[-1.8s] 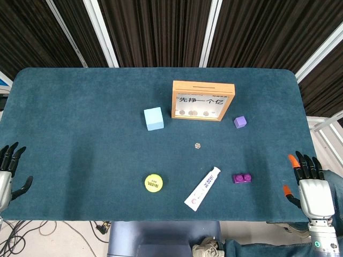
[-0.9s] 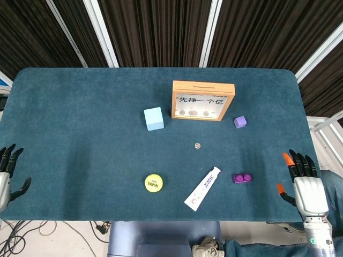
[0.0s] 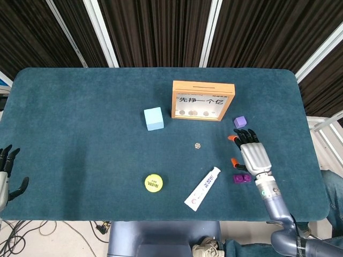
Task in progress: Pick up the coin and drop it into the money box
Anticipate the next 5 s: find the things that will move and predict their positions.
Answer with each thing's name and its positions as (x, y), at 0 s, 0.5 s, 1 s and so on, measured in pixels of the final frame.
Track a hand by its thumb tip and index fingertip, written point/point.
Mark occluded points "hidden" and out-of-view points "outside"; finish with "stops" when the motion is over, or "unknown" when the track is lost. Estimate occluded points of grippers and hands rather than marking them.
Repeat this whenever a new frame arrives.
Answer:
purple two-stud toy brick: (242, 178) (242, 178) hidden (242, 170) stops
right robot hand: (233, 160)/(229, 138) (225, 162)/(219, 139) (213, 160)/(206, 140) (205, 157)/(200, 143) (203, 155)/(199, 143) (202, 154)/(198, 143) (201, 154)/(197, 143) (200, 154)/(196, 144) (199, 153)/(197, 145) (199, 151)/(197, 145) (199, 150)/(198, 145)

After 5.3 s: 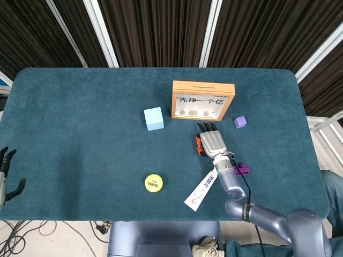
small silver coin: (199, 146) (202, 143) (212, 133) (242, 103) (233, 84) (213, 82) (202, 83) (206, 83) (208, 84) stops
right robot hand: (199, 148)/(199, 145) (202, 144)/(202, 141) (212, 135)/(212, 132) (241, 105)/(242, 102) (232, 85)/(233, 82) (212, 83)/(213, 80) (201, 84)/(202, 81) (205, 85)/(205, 81) (206, 85)/(207, 82) stops

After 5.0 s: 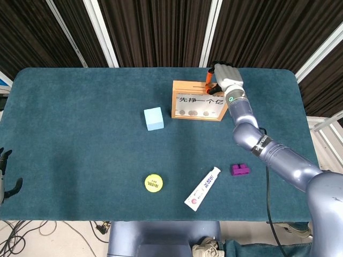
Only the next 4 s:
small silver coin: (210, 85) (210, 85) (210, 85) (210, 84) (208, 97) (204, 114) stops
left robot hand: (21, 179)/(12, 150) (21, 179)/(12, 150) (21, 179)/(12, 151) (21, 179)/(12, 151) (21, 180)/(12, 151) (21, 180)/(12, 151) (22, 179)/(13, 150) (23, 178)/(14, 149) (31, 176)/(25, 147)
right robot hand: (207, 87)/(207, 83) (208, 87)/(207, 82) (209, 88)/(207, 82) (209, 88)/(208, 82) (211, 89)/(209, 82) (220, 93)/(217, 80) (239, 104)/(235, 74) (282, 165)/(280, 135) (299, 184)/(302, 155)

